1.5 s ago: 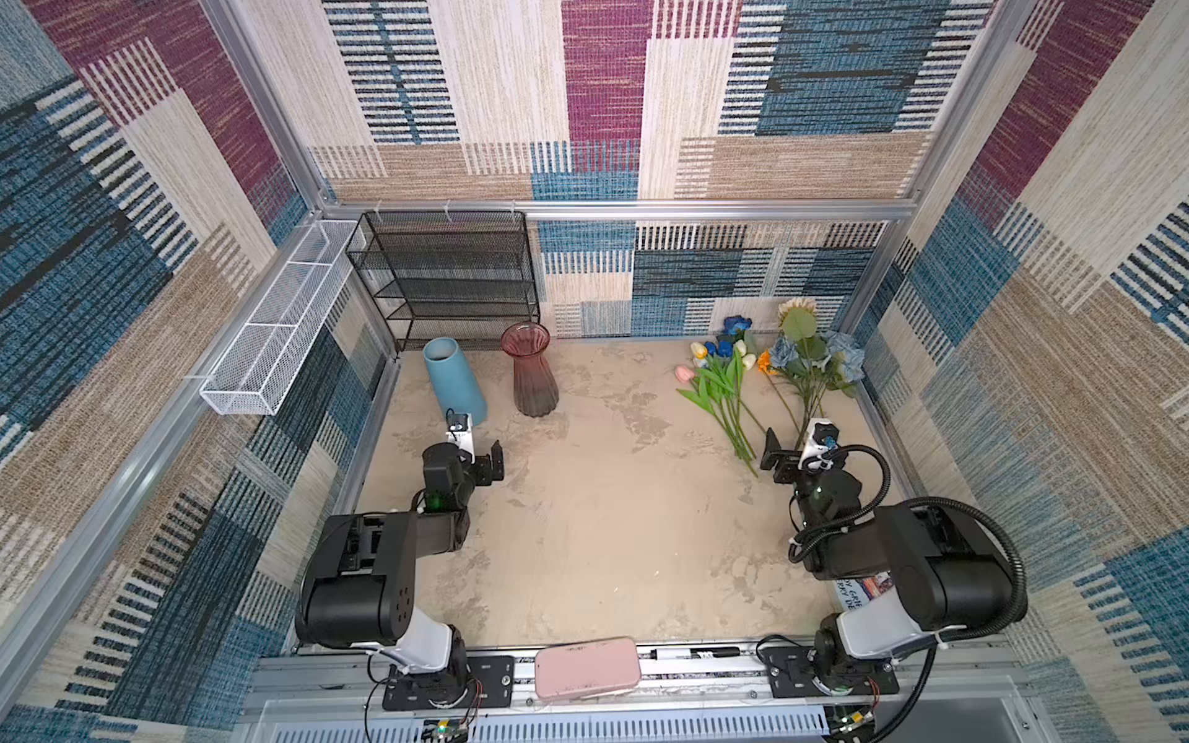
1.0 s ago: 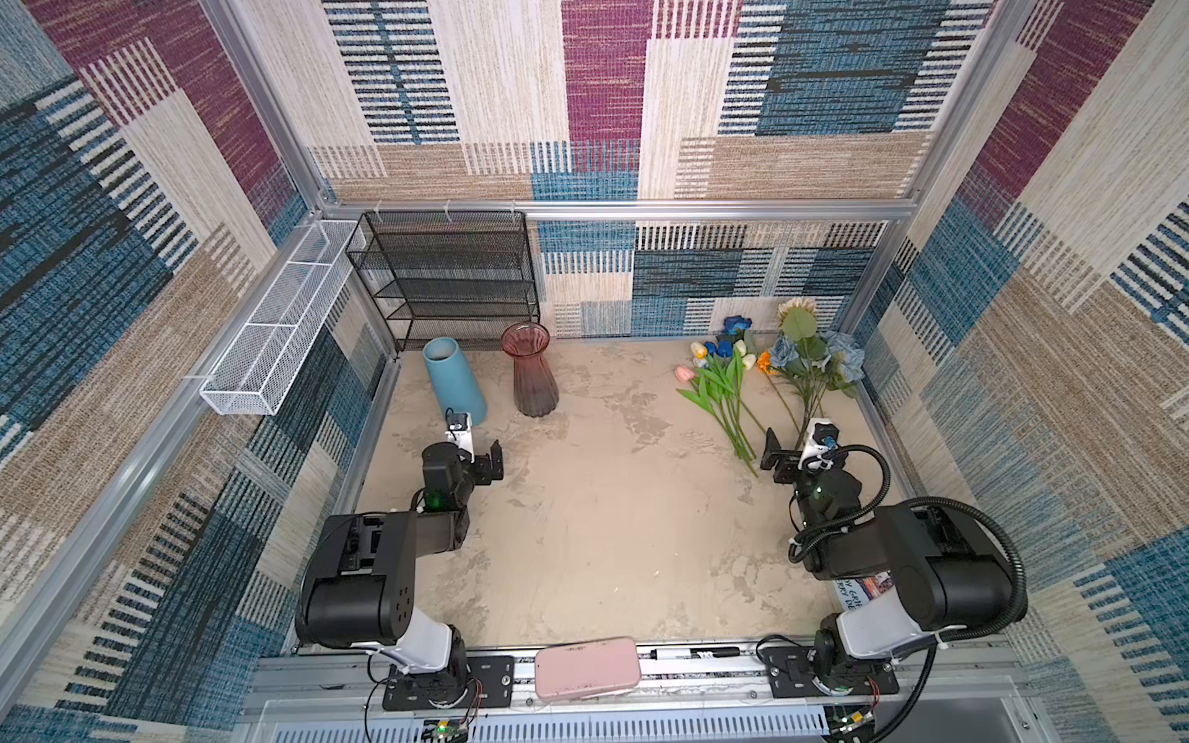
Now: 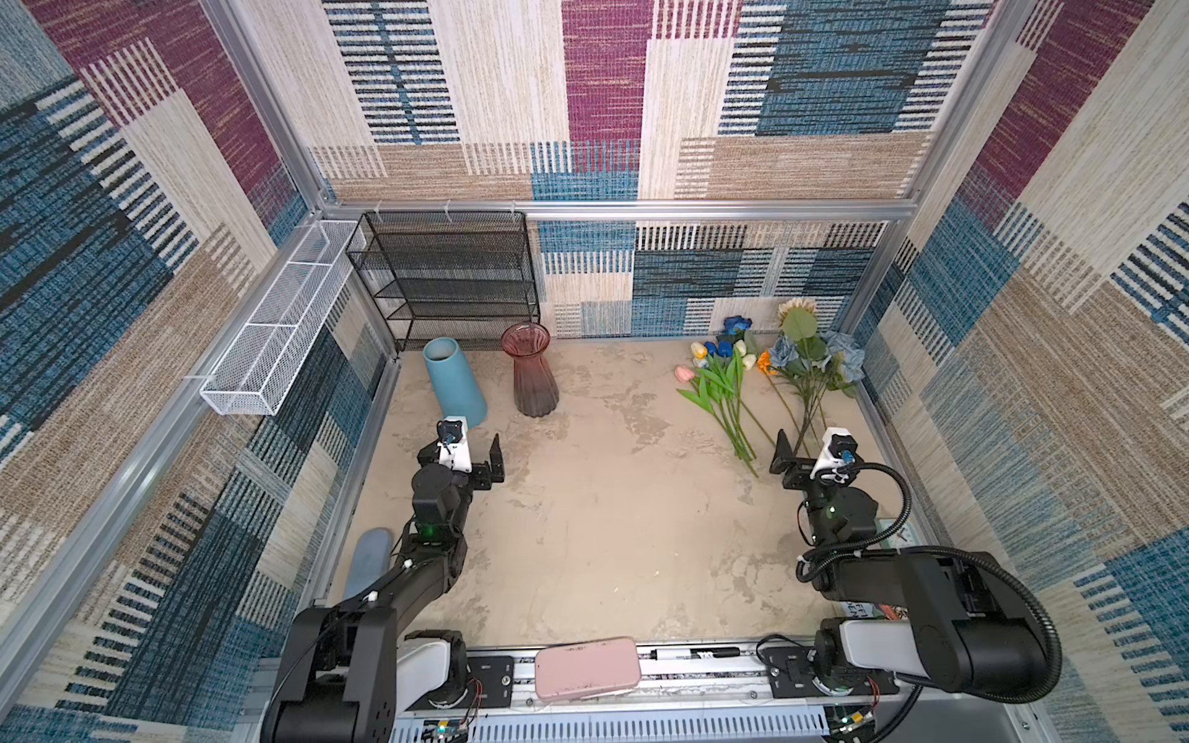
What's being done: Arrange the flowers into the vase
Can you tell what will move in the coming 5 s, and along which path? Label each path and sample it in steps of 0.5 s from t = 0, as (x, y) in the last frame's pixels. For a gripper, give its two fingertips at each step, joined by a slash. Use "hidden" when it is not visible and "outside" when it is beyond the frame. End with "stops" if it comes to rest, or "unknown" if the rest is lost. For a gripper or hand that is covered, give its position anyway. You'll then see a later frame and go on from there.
red glass vase: (531, 370) (531, 370) (531, 370) (531, 370) (531, 370) (531, 371) (542, 376) (594, 401) (647, 426) (657, 432) (655, 434)
robot's left gripper: (447, 436)/(496, 438) (490, 373)/(539, 388) (502, 381)/(545, 391) (510, 355)/(551, 363) (509, 343)/(548, 349) (518, 342)/(545, 346) (525, 345)/(552, 351) (592, 364)/(616, 380) (668, 396)/(686, 421) (668, 404)/(686, 429) (656, 402)/(684, 440)
robot's right gripper: (781, 431)/(832, 436) (774, 380)/(826, 369) (743, 392)/(786, 374) (743, 391)/(786, 373) (744, 389)/(787, 371) (750, 385)/(795, 369) (758, 358)/(805, 348) (743, 345)/(787, 336) (729, 349)/(767, 342) (724, 356)/(759, 350) (720, 355)/(756, 349)

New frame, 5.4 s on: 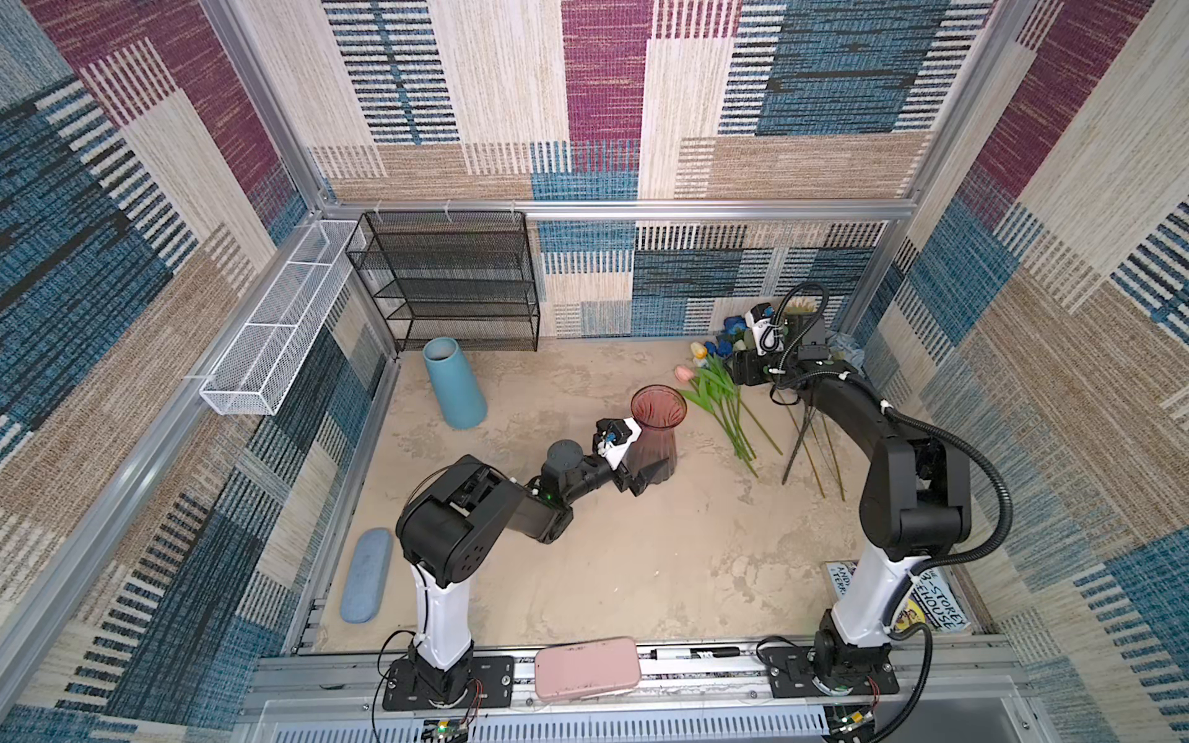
yellow tulip: (732, 394) (732, 394) (732, 394) (732, 393) (732, 388) (734, 355) (706, 303) (675, 309) (658, 354) (645, 391) (645, 398)
robot's left gripper: (640, 422)/(668, 460) (612, 424)/(644, 467) (619, 433)/(648, 478) (618, 433)/(647, 478) (617, 435)/(646, 481) (608, 423)/(641, 469) (594, 419)/(632, 463) stops
robot's right gripper: (724, 362)/(755, 356) (729, 380)/(752, 370) (726, 397)/(746, 388) (729, 396)/(737, 392) (731, 389)/(733, 388) (734, 359)/(736, 359) (701, 313)/(702, 312) (668, 324)/(669, 322) (651, 375)/(653, 371) (647, 390)/(651, 382) (658, 382)/(674, 361)

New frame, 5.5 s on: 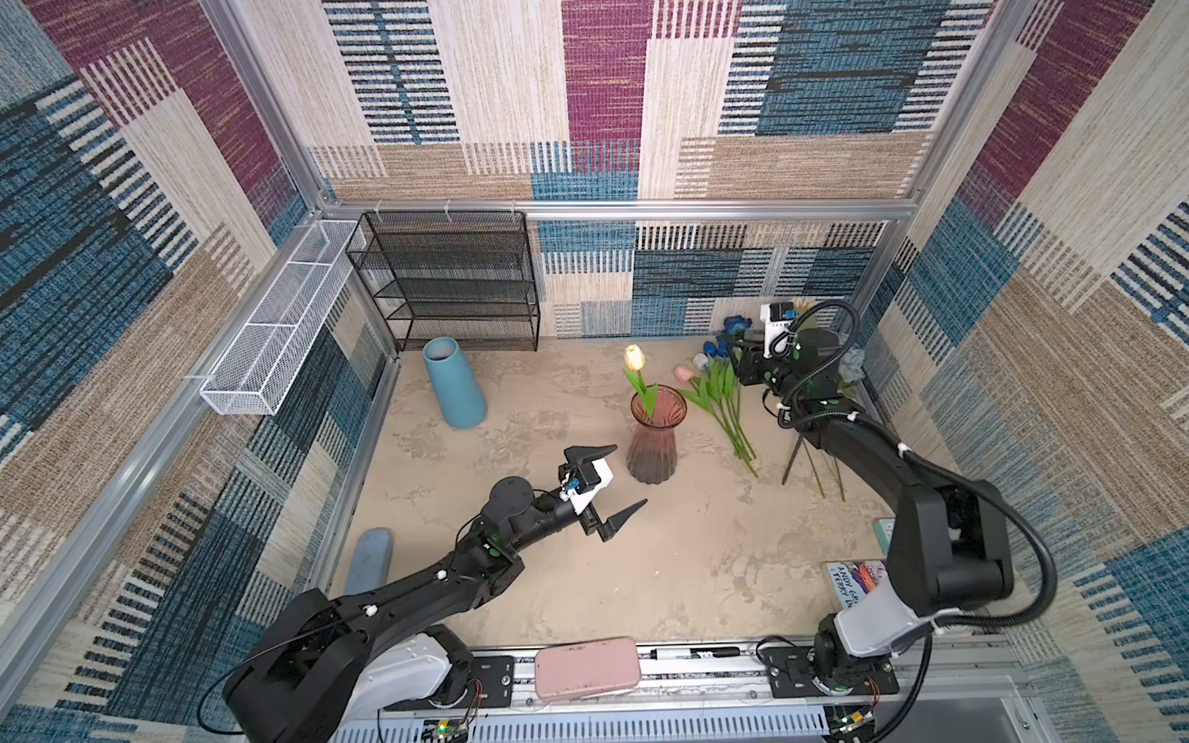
pink tulip: (715, 414) (715, 414) (715, 414) (710, 415) (706, 408) (704, 394) (702, 327) (674, 310) (667, 344) (659, 378) (651, 406)
robot's right gripper: (726, 344)/(742, 342) (719, 388)/(730, 388) (704, 409)/(717, 407) (704, 417)/(715, 414) (698, 417)/(700, 417) (704, 390)/(705, 389) (704, 337)/(705, 336) (676, 323)/(676, 321) (664, 347)/(665, 345) (661, 377)/(662, 376) (664, 385)/(677, 370)

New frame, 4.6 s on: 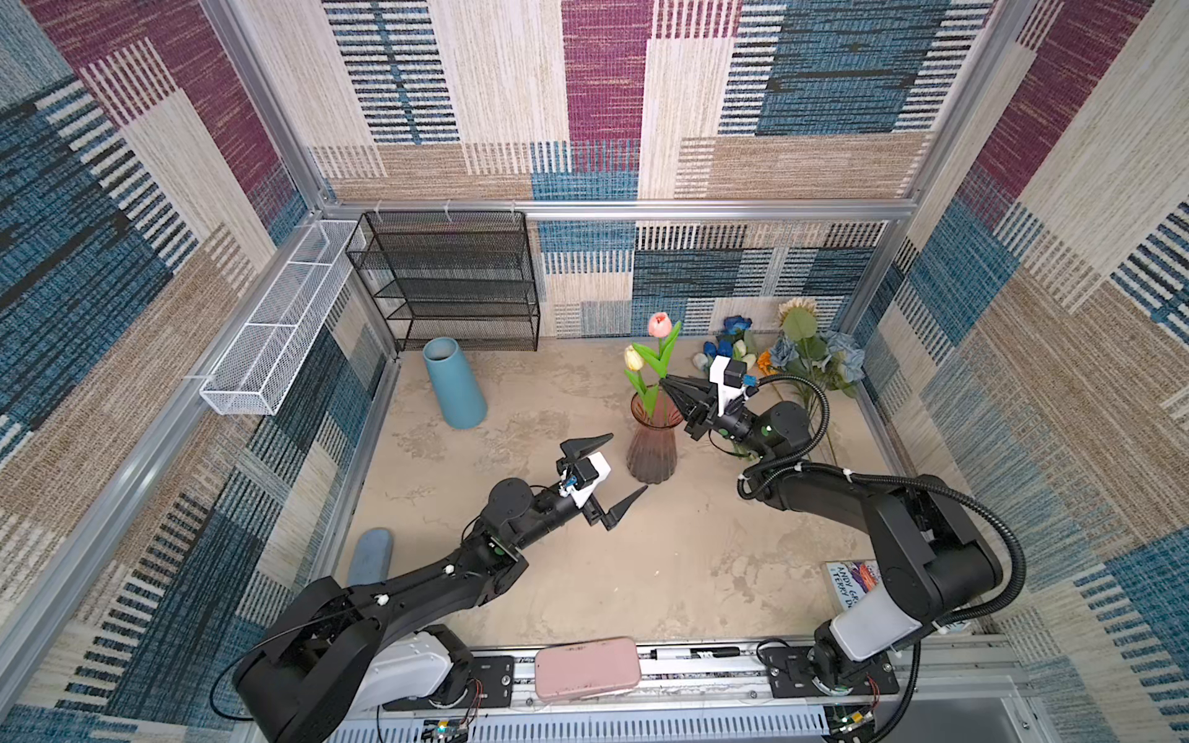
pink tulip: (658, 385) (650, 411) (646, 422) stops
white tulip: (721, 403) (721, 403) (721, 403) (721, 403) (720, 403) (719, 399) (719, 390) (702, 403) (702, 403) (702, 402) (704, 386)
robot's right gripper: (661, 381)/(664, 377) (665, 387)/(681, 371) (690, 367)/(717, 345) (729, 361)/(741, 361) (715, 403)/(725, 403) (715, 405)/(718, 405) (719, 391)/(721, 391) (717, 396)/(720, 396) (700, 402)/(710, 401) (697, 404)/(705, 403) (700, 392)/(703, 391)

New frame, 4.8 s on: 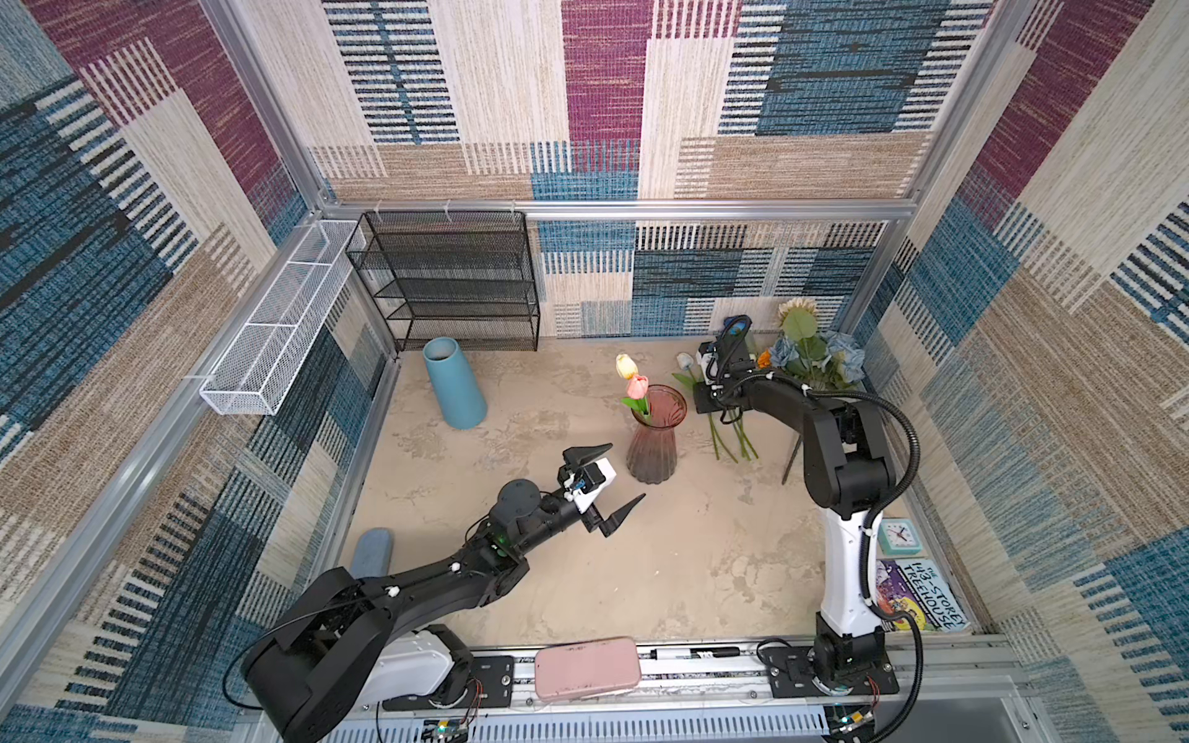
white tulip: (700, 401) (710, 357) (688, 322) (669, 310) (661, 350) (660, 389) (659, 412) stops
robot's right gripper: (699, 399)/(702, 399) (706, 355)/(708, 355) (692, 324)/(694, 322) (663, 324)/(663, 322) (652, 362)/(654, 359) (657, 378)/(666, 368) (662, 381)/(684, 361) (716, 335)/(733, 330) (715, 375)/(726, 376) (705, 398)/(716, 399) (706, 398)/(709, 399)

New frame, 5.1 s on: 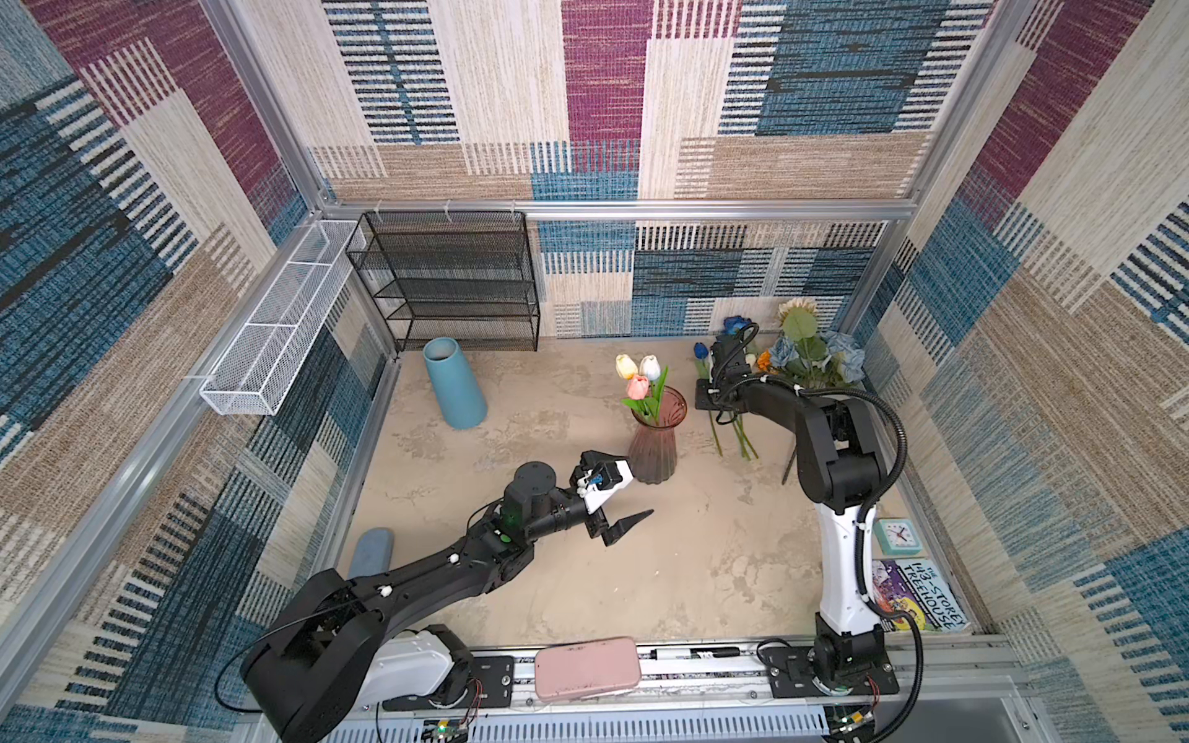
blue tulip: (708, 396) (702, 388) (715, 331) (707, 304) (682, 307) (667, 331) (664, 354) (662, 375) (661, 388) stops
robot's left gripper: (629, 461)/(651, 511) (624, 458)/(648, 509) (619, 439)/(648, 492) (611, 433)/(644, 483) (607, 430)/(641, 481) (610, 433)/(644, 483) (610, 436)/(643, 485) (609, 439)/(642, 488) (602, 432)/(637, 484) (602, 440)/(634, 493) (604, 442)/(636, 494)
robot's right gripper: (706, 399)/(707, 399) (697, 396)/(698, 396) (714, 346)/(715, 346) (702, 327)/(703, 326) (673, 325)/(674, 324) (664, 346)/(665, 345) (663, 366)/(672, 354) (672, 374)/(689, 356) (725, 332)/(753, 321) (677, 351)/(692, 336) (650, 352)/(659, 337)

